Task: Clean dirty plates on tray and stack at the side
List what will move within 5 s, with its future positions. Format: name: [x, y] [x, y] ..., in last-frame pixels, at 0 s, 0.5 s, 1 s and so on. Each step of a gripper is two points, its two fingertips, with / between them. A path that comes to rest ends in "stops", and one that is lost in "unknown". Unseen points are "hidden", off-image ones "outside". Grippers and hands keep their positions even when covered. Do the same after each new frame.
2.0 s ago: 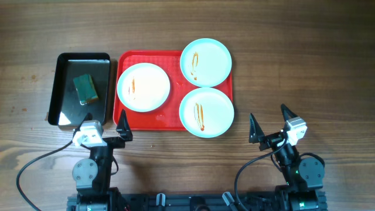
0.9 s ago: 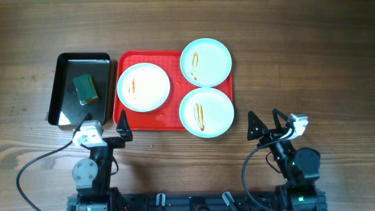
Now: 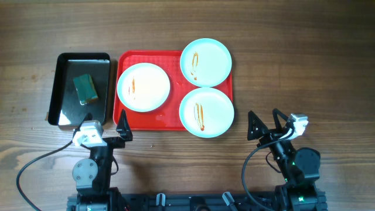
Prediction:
robot's left gripper: [91, 113]/[122, 110] [93, 112]/[124, 110] [87, 108]/[121, 107] [93, 98]/[125, 93] [107, 93]/[135, 87] [77, 75]/[108, 61] [66, 81]/[95, 65] [64, 79]/[90, 62] [63, 88]/[87, 71] [78, 89]/[93, 81] [86, 91]/[90, 89]
robot's right gripper: [250, 112]/[273, 110] [247, 113]/[270, 106] [243, 111]/[268, 100] [240, 86]/[266, 78] [233, 76]/[256, 73] [192, 63]/[213, 60] [165, 73]/[180, 71] [165, 83]/[173, 84] [167, 85]/[167, 85] stops

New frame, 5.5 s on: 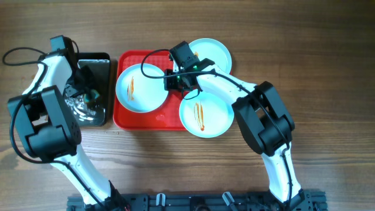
green and yellow sponge: [89, 96] [85, 83] [88, 81] [122, 79] [133, 93] [139, 98] [142, 102] [138, 105] [141, 89] [143, 86] [145, 88]
robot's left gripper: [89, 92]/[89, 92] [81, 75]/[81, 75] [82, 75]/[82, 75] [127, 74]/[128, 74] [132, 90]/[132, 90] [128, 80]/[128, 80] [146, 87]/[146, 87] [134, 100]/[134, 100] [146, 78]/[146, 78] [141, 95]/[141, 95] [141, 81]/[141, 81]
robot's right gripper: [166, 86]/[167, 86] [163, 89]/[173, 89] [162, 88]/[175, 88] [166, 86]/[173, 86] [166, 85]/[169, 85] stops

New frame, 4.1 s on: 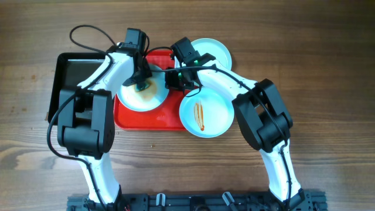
green and yellow sponge: [142, 85] [144, 87] [145, 91] [144, 103] [141, 100] [148, 87] [150, 82] [144, 86] [135, 93] [127, 86] [109, 76]
robot's left gripper: [137, 80]/[137, 80] [151, 91]/[152, 91] [135, 89]/[135, 89] [148, 94]/[148, 94] [134, 102]/[134, 102] [143, 85]/[143, 85] [143, 71]/[143, 71] [159, 88]/[160, 88] [129, 89]/[130, 89] [126, 79]/[126, 79] [103, 68]/[103, 68]

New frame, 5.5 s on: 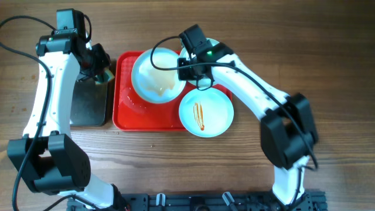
light blue plate with thin sauce streak: [159, 76] [156, 65] [158, 52] [159, 51] [175, 67] [228, 67] [266, 79] [267, 81] stops
light blue plate with double sauce streak: [206, 113] [206, 113] [206, 113] [206, 113] [206, 113] [206, 113] [206, 113] [206, 113] [206, 113] [206, 115] [166, 100]
robot's right gripper: [185, 71]/[186, 71] [183, 66]/[184, 66] [177, 57]/[177, 57] [176, 48]/[176, 48] [179, 70]/[180, 70] [280, 60]/[280, 60] [289, 92]/[291, 94] [252, 85]/[262, 89] [229, 113]/[237, 115] [231, 120]/[232, 120] [190, 102]/[191, 102]

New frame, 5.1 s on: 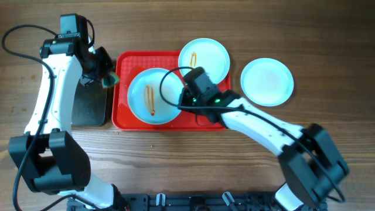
green and yellow sponge: [110, 80] [110, 80] [110, 80] [120, 87] [134, 96] [147, 105] [145, 109] [144, 110] [143, 107] [141, 105] [139, 103]
light blue plate with double sauce streak: [155, 96] [154, 101] [154, 102] [152, 101] [149, 101] [146, 100] [147, 101] [149, 101] [152, 98] [154, 96] [149, 95]
robot's left gripper: [107, 72]/[107, 72] [107, 72]/[107, 72] [107, 72]/[107, 71] [124, 83]/[124, 83] [141, 103]/[141, 103] [144, 96]/[144, 96] [140, 106]/[140, 106] [144, 103]/[144, 103] [141, 99]/[141, 99] [139, 97]/[139, 97] [136, 93]/[137, 93]
robot's right gripper: [183, 101]/[184, 101] [169, 93]/[184, 94] [173, 96]/[184, 97] [173, 96]/[173, 96] [173, 95]/[173, 95] [172, 95]/[173, 95] [171, 95]/[171, 95] [161, 95]/[170, 96] [167, 92]/[178, 93] [173, 87]/[185, 88] [173, 93]/[179, 94]

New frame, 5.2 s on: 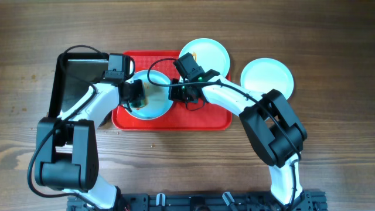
green and yellow sponge: [139, 102] [148, 92] [151, 97] [141, 105] [139, 97] [142, 108] [138, 95] [142, 103] [141, 105] [141, 94] [151, 97]
robot's left gripper: [138, 93]/[138, 93] [148, 84]/[148, 84] [151, 90]/[151, 90] [142, 104]/[142, 104] [134, 87]/[134, 87] [150, 102]/[150, 102] [132, 88]/[132, 88] [153, 93]/[153, 93] [137, 106]/[137, 106] [137, 82]/[137, 82] [150, 101]/[150, 101]

